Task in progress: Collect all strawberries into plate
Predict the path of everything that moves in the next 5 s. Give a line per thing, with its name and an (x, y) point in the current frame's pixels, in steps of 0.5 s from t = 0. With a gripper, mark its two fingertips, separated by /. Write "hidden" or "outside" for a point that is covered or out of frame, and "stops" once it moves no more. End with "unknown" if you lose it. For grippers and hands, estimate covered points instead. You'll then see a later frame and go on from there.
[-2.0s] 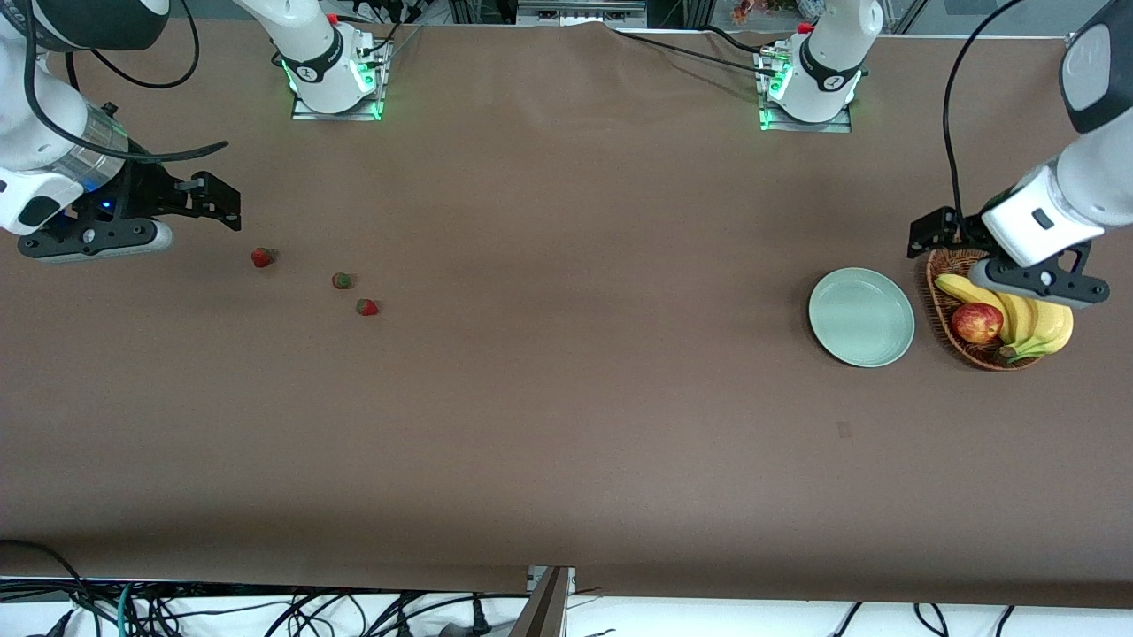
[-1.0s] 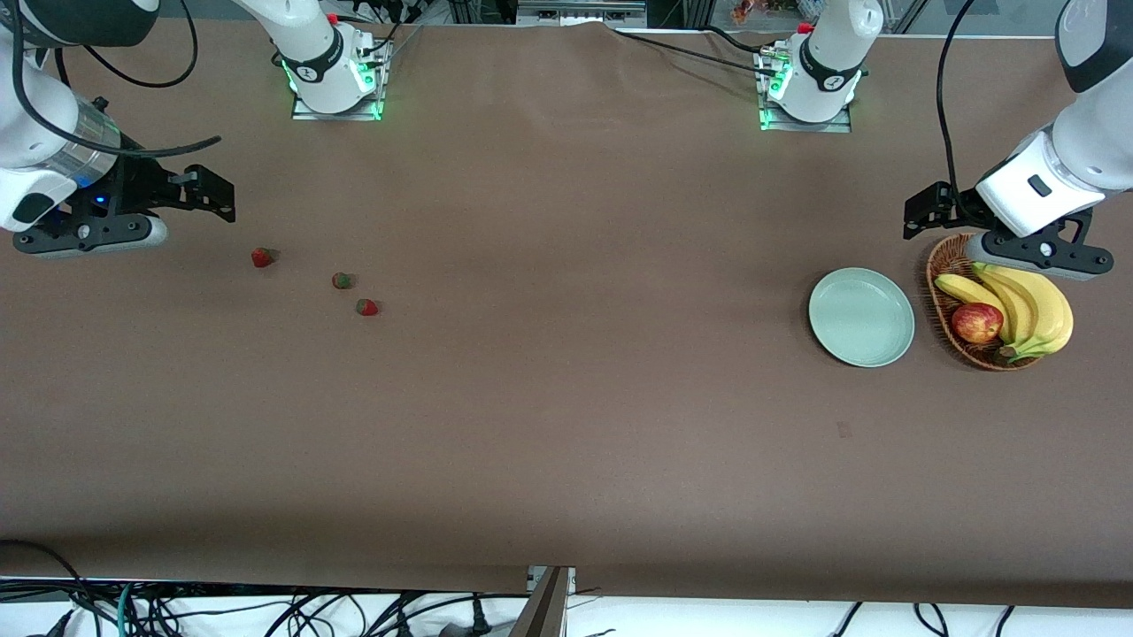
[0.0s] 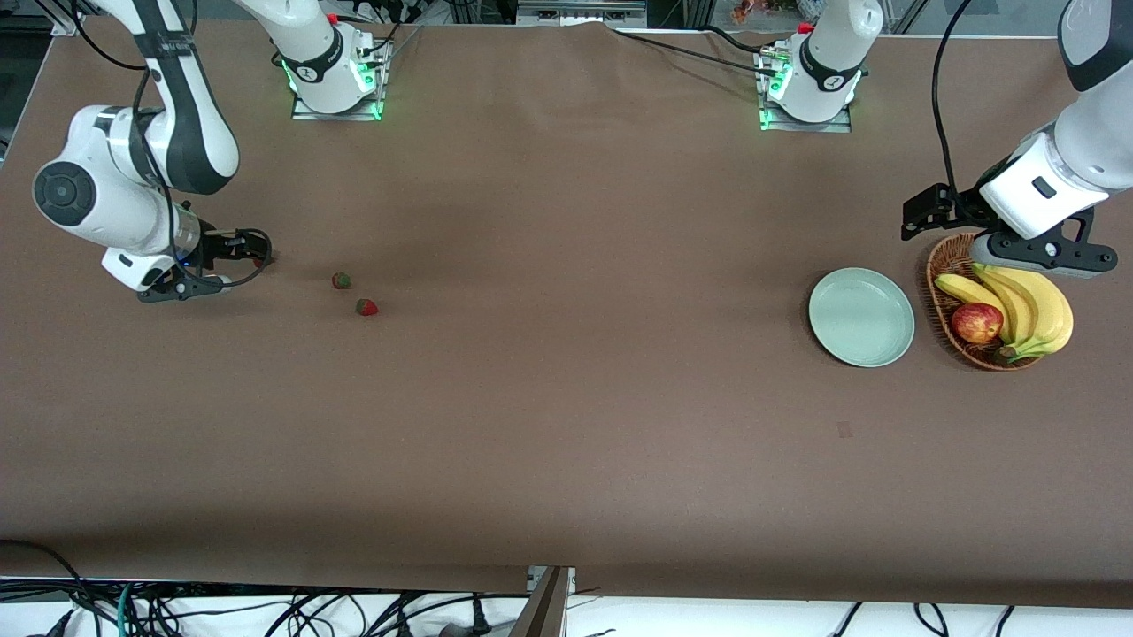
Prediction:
red strawberry: (262, 258) (262, 258) (262, 258) (262, 258) (277, 272) (393, 280) (577, 276) (665, 284) (674, 305) (669, 317) hidden
robot's left gripper: (904, 234)/(970, 244) (905, 235)/(971, 243) (905, 235)/(971, 243) (905, 235)/(971, 244) (905, 235)/(971, 244) (907, 239)/(972, 247) (898, 254)/(960, 260) (879, 265)/(938, 271) (852, 273)/(909, 279) (730, 289)/(781, 287) (651, 317)/(695, 306)
robot's right gripper: (212, 265)/(261, 258) (224, 265)/(269, 259) (232, 262)/(271, 257) (248, 260)/(267, 258) (261, 266)/(276, 265) (396, 269)/(415, 271) (599, 268)/(616, 274) (667, 274)/(682, 280) (632, 285)/(669, 304) (520, 299)/(566, 312) (390, 321)/(438, 323)

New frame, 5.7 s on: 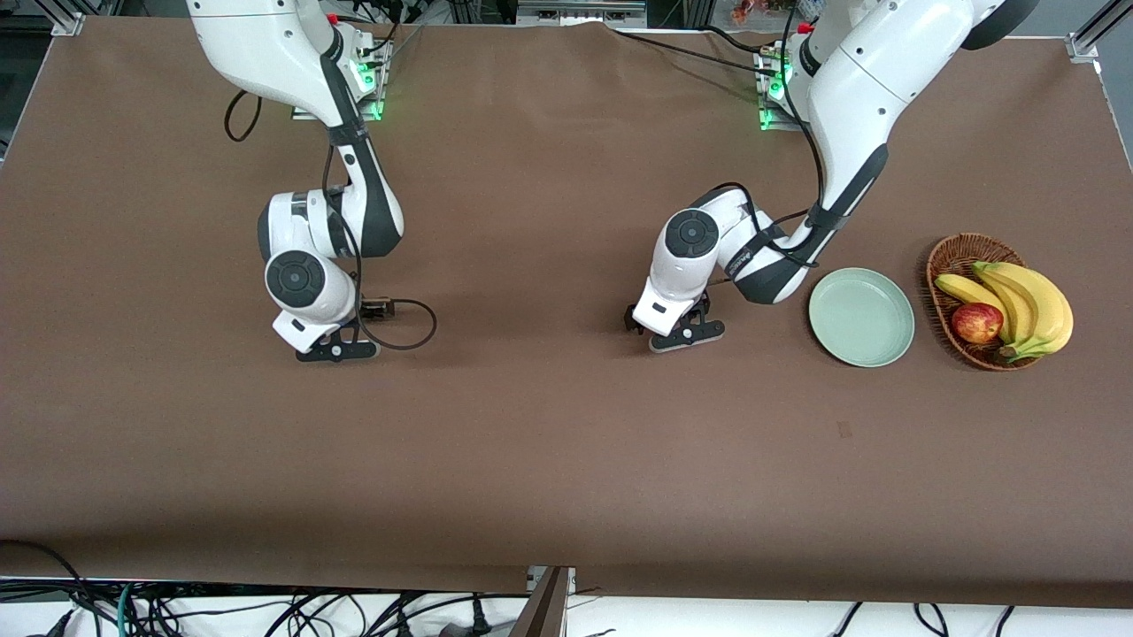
red strawberry: hidden hidden (366, 308) (371, 311) (391, 311) (532, 292) (640, 296) (669, 299) hidden hidden hidden
robot's left gripper: (640, 329)/(682, 319) (652, 324)/(668, 320) (702, 325)/(718, 322) (847, 324)/(864, 325) (887, 319)/(903, 322) (880, 320)/(908, 325) (895, 313)/(944, 321) (809, 313)/(859, 315) (756, 311)/(804, 310) (707, 324)/(751, 317) (695, 324)/(738, 314)
robot's right gripper: (333, 317)/(377, 315) (339, 302)/(376, 301) (351, 305)/(384, 304) (356, 307)/(380, 306) (370, 311)/(387, 311) (535, 290)/(552, 296) (642, 288)/(655, 295) (635, 290)/(662, 303) (516, 288)/(561, 303) (370, 288)/(418, 298) (312, 276)/(356, 283)

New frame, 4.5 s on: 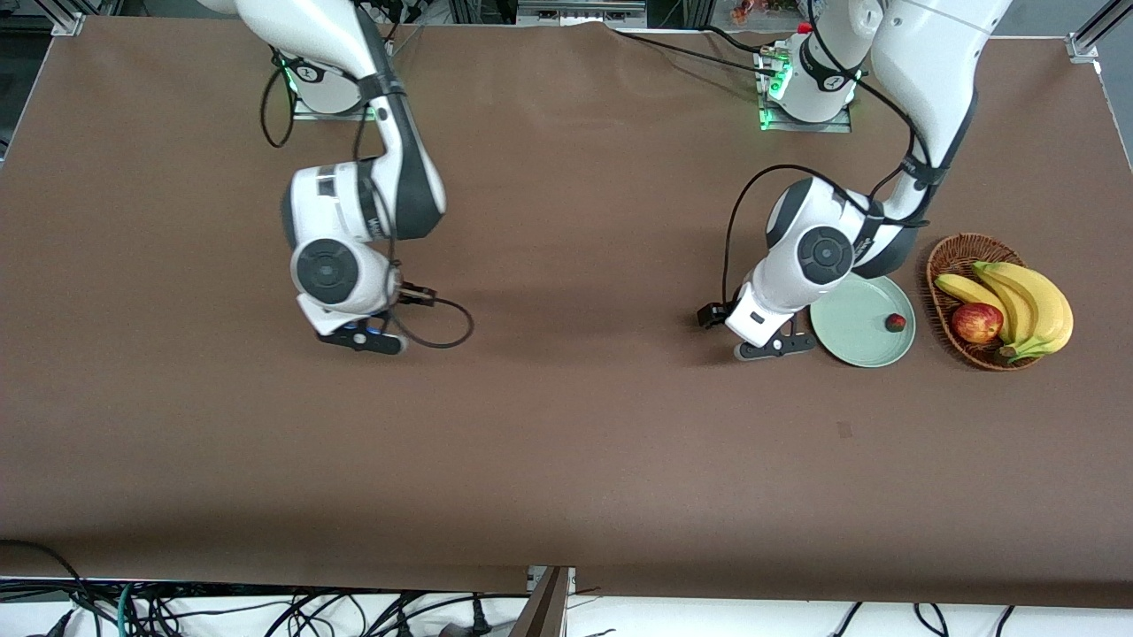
dark strawberry with green top: hidden (342, 281) (342, 281) (342, 281) (342, 281) hidden hidden (632, 301) stops
robot's left gripper: (706, 324)/(751, 317) (695, 324)/(738, 314) (698, 320)/(719, 315) (714, 324)/(731, 320) (840, 323)/(859, 322) (860, 319)/(878, 319) (856, 319)/(893, 323) (862, 316)/(911, 321) (763, 313)/(811, 310) (654, 301)/(698, 288) (628, 307)/(668, 289)
robot's right gripper: (367, 288)/(416, 298) (312, 276)/(356, 283) (315, 276)/(353, 281) (323, 280)/(355, 283) (336, 285)/(352, 286) (429, 299)/(446, 300) (604, 297)/(619, 302) (611, 297)/(645, 310) (502, 298)/(548, 309) (345, 289)/(400, 293) (325, 273)/(382, 276)

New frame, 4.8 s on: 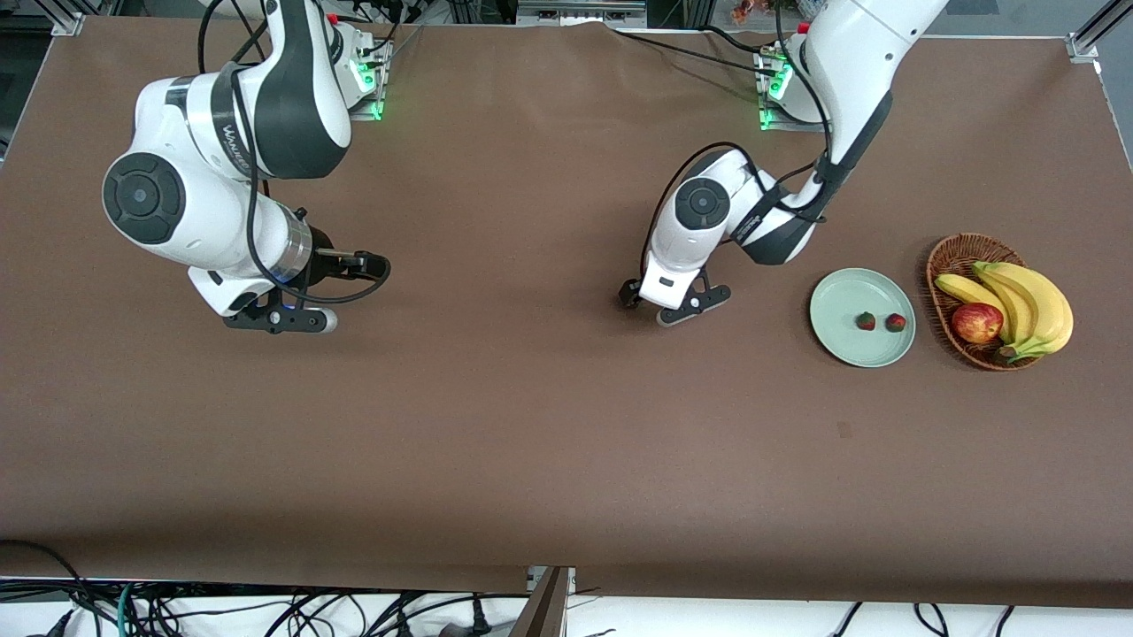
dark strawberry with green top: (632, 301) hidden hidden hidden hidden hidden hidden hidden (827, 320) stops
robot's left gripper: (633, 303)/(673, 286) (621, 309)/(660, 291) (628, 305)/(644, 296) (630, 306)/(643, 299) (700, 314)/(716, 309) (820, 312)/(837, 311) (830, 315)/(846, 314) (832, 319)/(870, 320) (876, 293)/(933, 297) (902, 238)/(967, 245) (909, 222)/(976, 226)
robot's right gripper: (321, 273)/(377, 276) (347, 281)/(403, 284) (231, 235)/(294, 234) (148, 178)/(218, 173) (142, 181)/(213, 177) (138, 196)/(210, 192) (139, 203)/(210, 199) stops

